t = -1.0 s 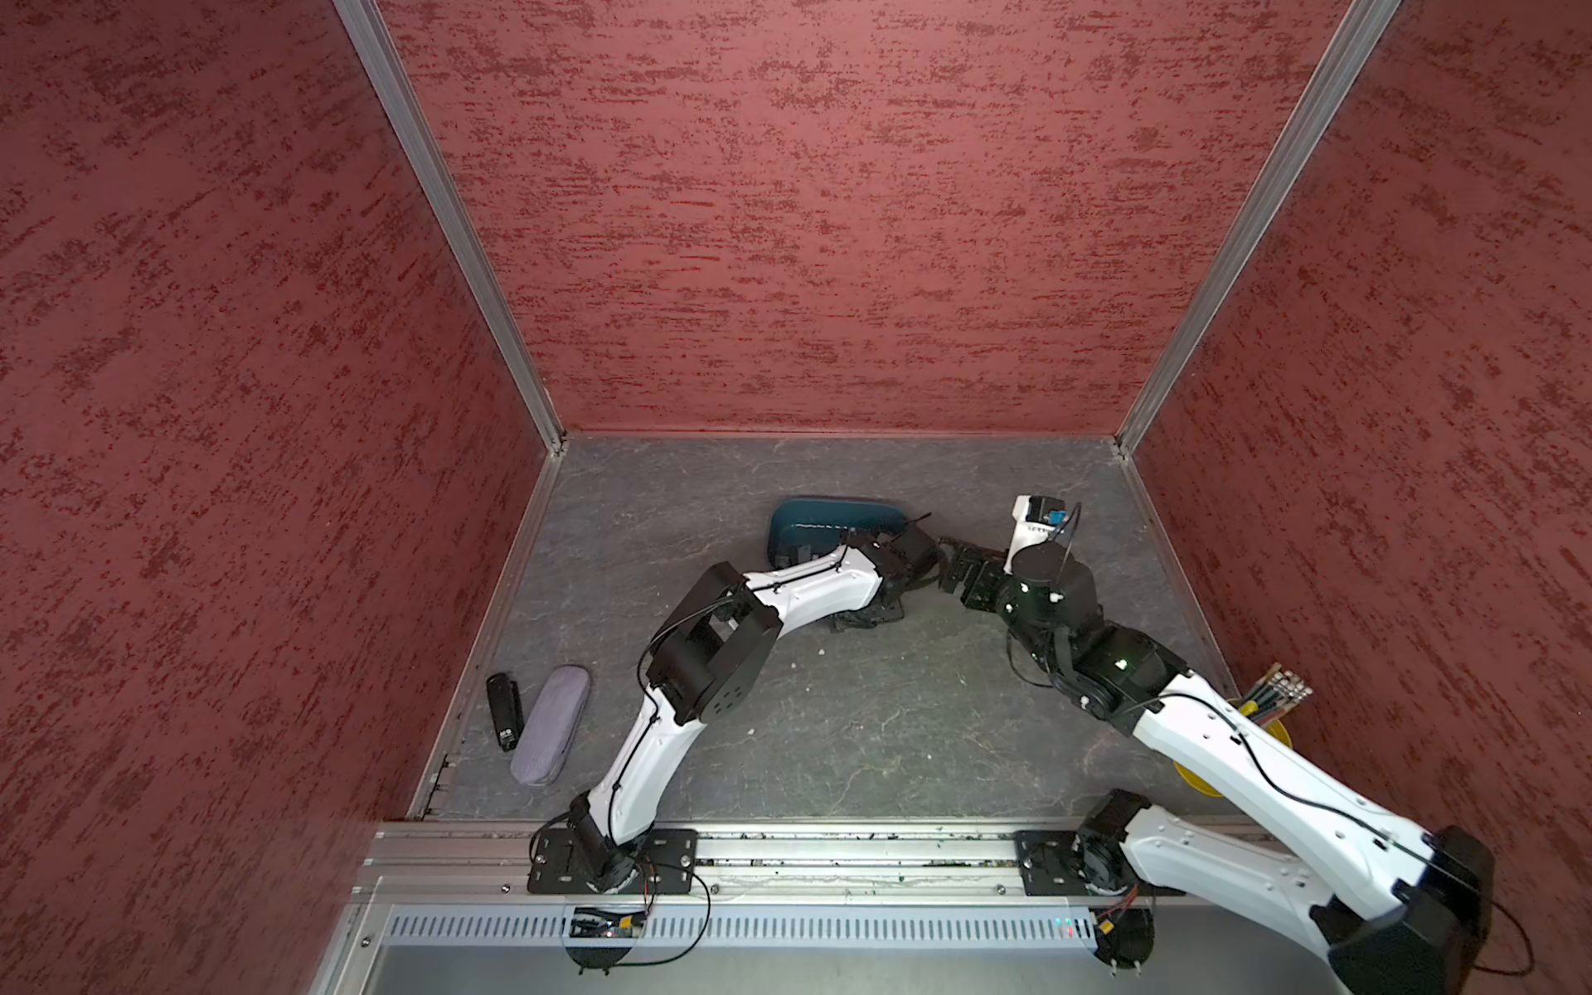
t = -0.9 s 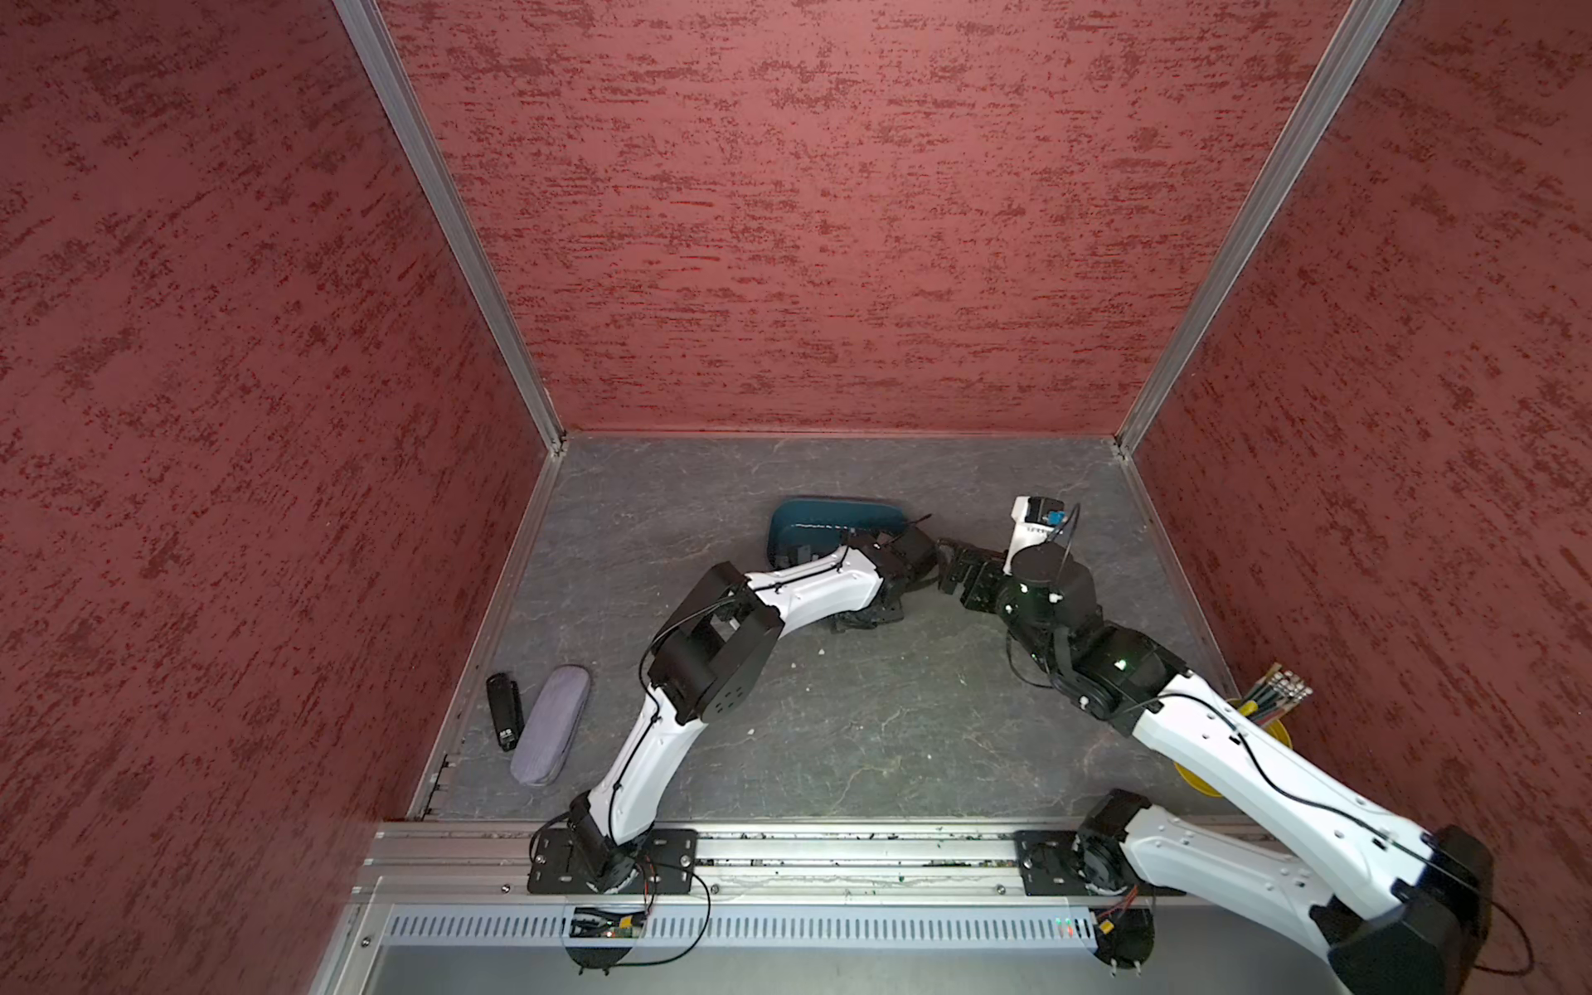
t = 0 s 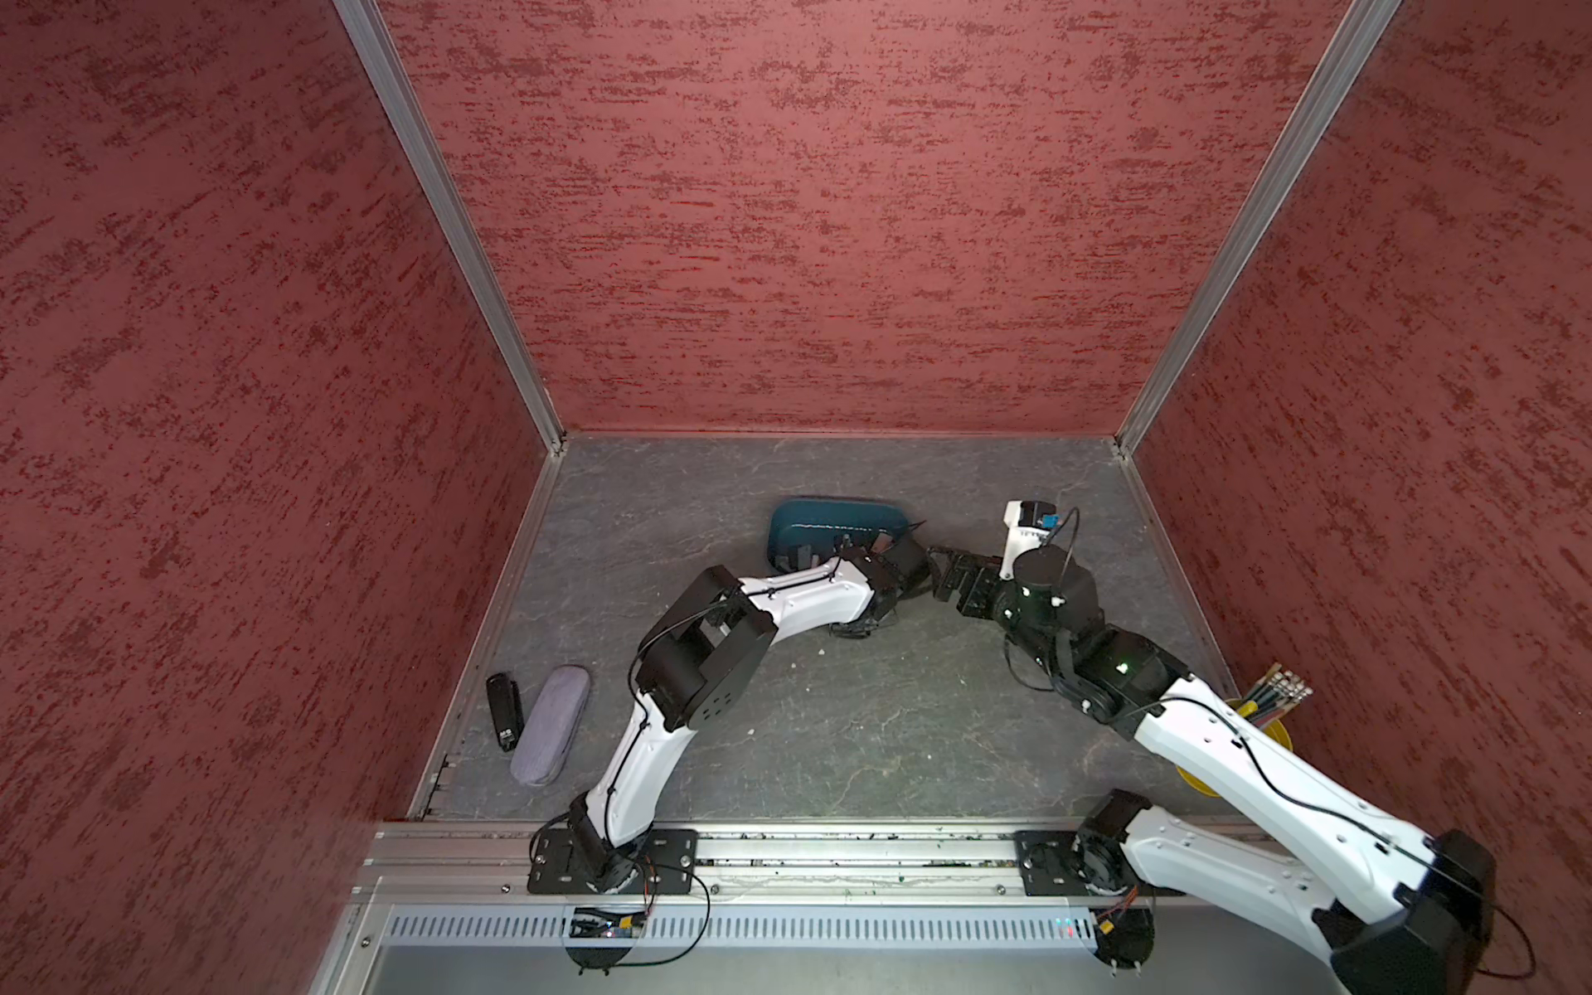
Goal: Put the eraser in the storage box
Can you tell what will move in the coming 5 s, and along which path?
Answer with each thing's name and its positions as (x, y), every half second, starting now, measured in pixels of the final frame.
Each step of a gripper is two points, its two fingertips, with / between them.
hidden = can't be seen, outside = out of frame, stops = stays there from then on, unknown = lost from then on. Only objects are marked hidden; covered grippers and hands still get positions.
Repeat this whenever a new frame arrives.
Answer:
robot's left gripper: (837, 617)/(862, 613) (815, 640)/(841, 638) (818, 630)/(846, 628) (811, 555)/(841, 552) (816, 562)/(847, 563) (802, 497)/(865, 498) (700, 543)/(763, 538) (653, 569)/(714, 556) (635, 568)/(696, 551) (630, 574)/(690, 557) (624, 576)/(684, 558)
robot's right gripper: (932, 549)/(989, 557) (930, 554)/(987, 563) (931, 554)/(988, 563) (943, 551)/(1000, 561) (951, 556)/(1009, 566) (965, 550)/(1027, 562) (995, 515)/(1063, 531) (1031, 533)/(1098, 548) (1048, 535)/(1114, 554) (1036, 542)/(1101, 555) (1047, 534)/(1112, 548)

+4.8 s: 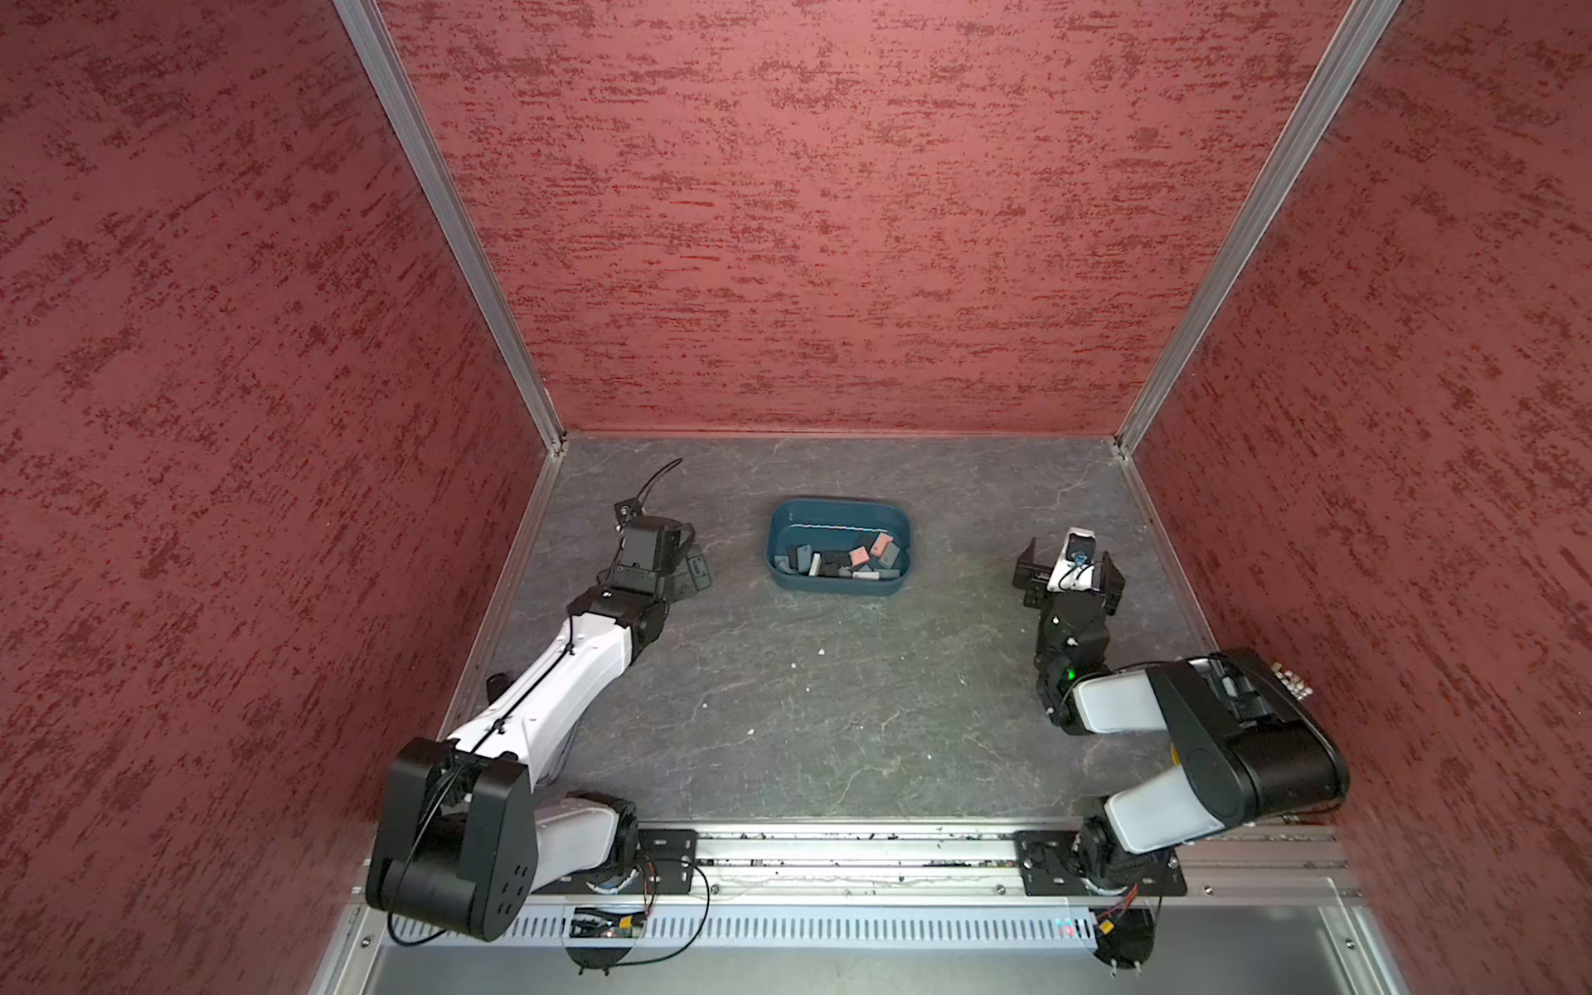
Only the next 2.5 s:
robot's left gripper: (628, 575)/(689, 558) (617, 578)/(677, 558) (596, 577)/(657, 559) (597, 563)/(656, 551) (617, 563)/(676, 557) (610, 557)/(669, 551)

